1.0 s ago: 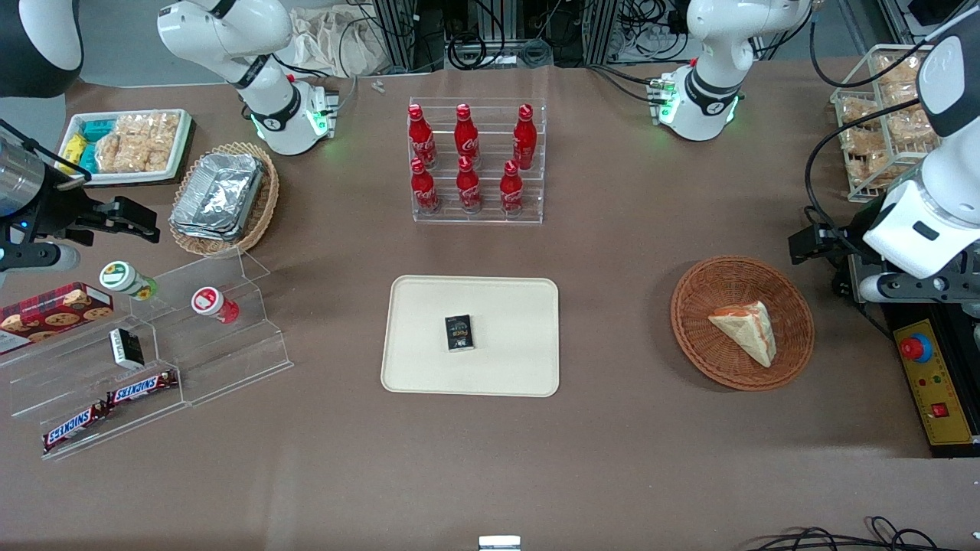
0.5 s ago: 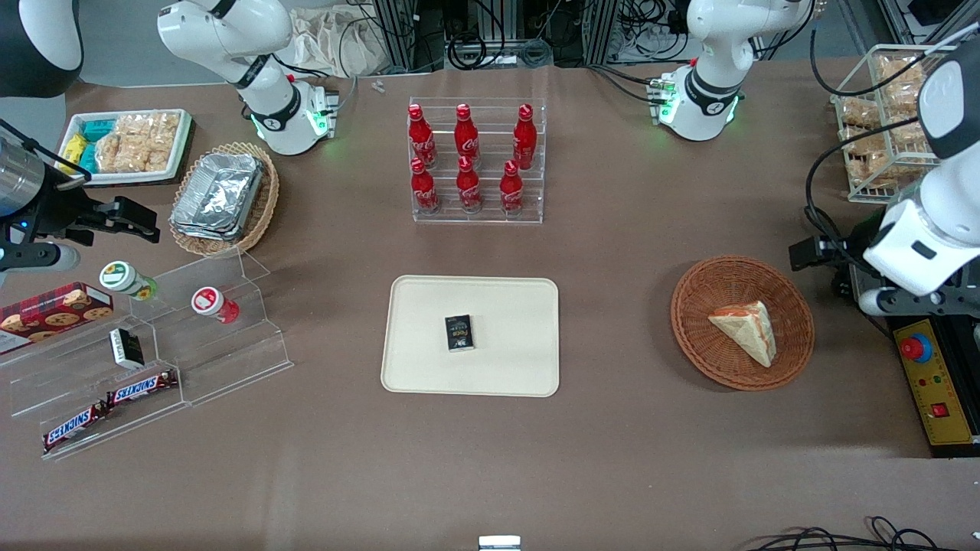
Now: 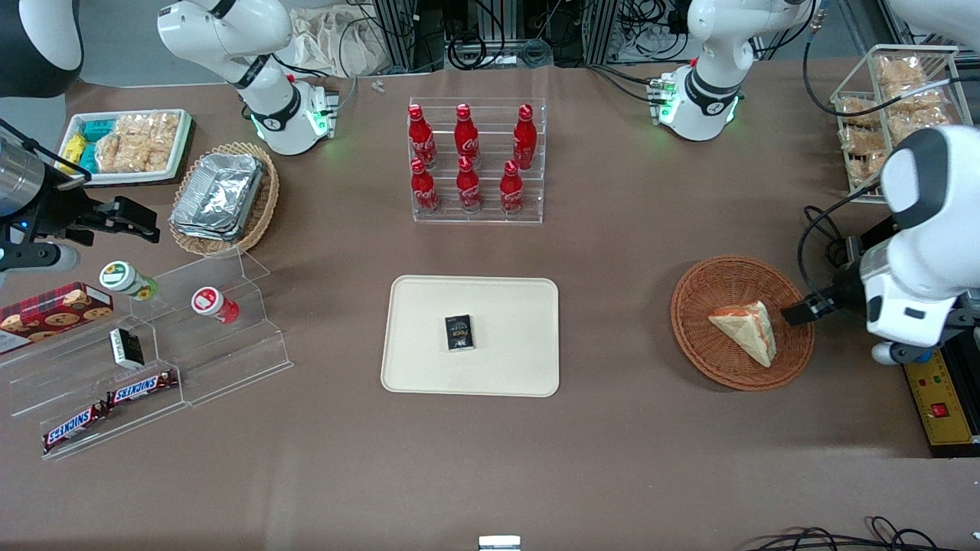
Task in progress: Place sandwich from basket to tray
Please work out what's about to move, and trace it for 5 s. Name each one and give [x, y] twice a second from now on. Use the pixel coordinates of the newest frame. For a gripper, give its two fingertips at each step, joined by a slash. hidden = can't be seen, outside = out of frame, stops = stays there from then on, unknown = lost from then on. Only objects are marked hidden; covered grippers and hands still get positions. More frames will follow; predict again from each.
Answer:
triangular sandwich: [746, 331] [746, 331] [746, 331] [746, 331] [746, 331] [748, 338] [681, 320] hidden hidden hidden [527, 338]
gripper: [790, 325]/[832, 300] [763, 344]/[788, 310] [753, 347]/[775, 313] [746, 344]/[770, 311] [744, 349]/[759, 327] [752, 346]/[760, 334] [672, 322]/[681, 318] [579, 318]/[589, 317] [540, 336]/[547, 336] [518, 337]/[544, 336] [543, 344]/[589, 338]

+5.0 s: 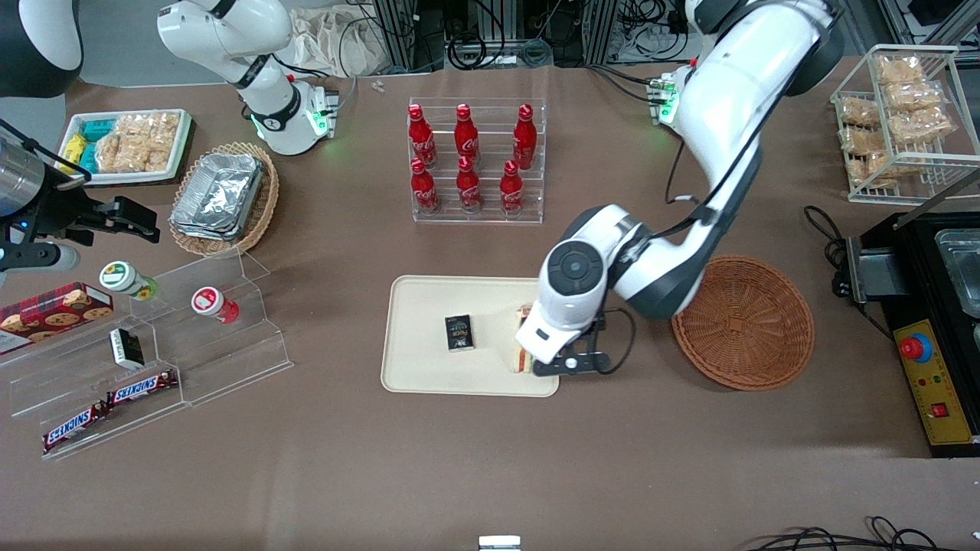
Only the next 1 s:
gripper: [541, 344]/[587, 338] [640, 336]/[691, 319] [758, 287]/[816, 281]

